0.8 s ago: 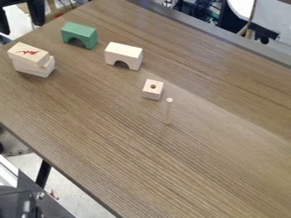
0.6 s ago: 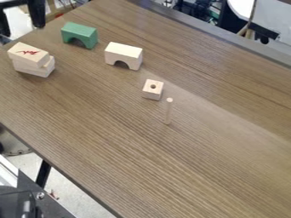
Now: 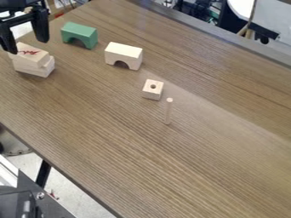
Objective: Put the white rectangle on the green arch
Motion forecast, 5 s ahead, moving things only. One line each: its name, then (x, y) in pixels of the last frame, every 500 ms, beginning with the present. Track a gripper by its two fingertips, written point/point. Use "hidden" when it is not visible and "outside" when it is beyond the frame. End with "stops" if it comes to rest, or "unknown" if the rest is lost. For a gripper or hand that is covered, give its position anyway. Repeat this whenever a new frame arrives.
white rectangular wooden block with red logo: (29, 55) (29, 55) (29, 55) (26, 55) (37, 19) (50, 12) (62, 15) (73, 21) (79, 25) stops
black robot gripper: (14, 54)/(45, 42) (18, 60)/(45, 46) (20, 61)/(43, 48) (18, 60)/(37, 49) (26, 24)/(43, 12) (42, 17)/(55, 5) (55, 20)/(67, 9) (68, 25)/(78, 15) (75, 29)/(85, 19) stops

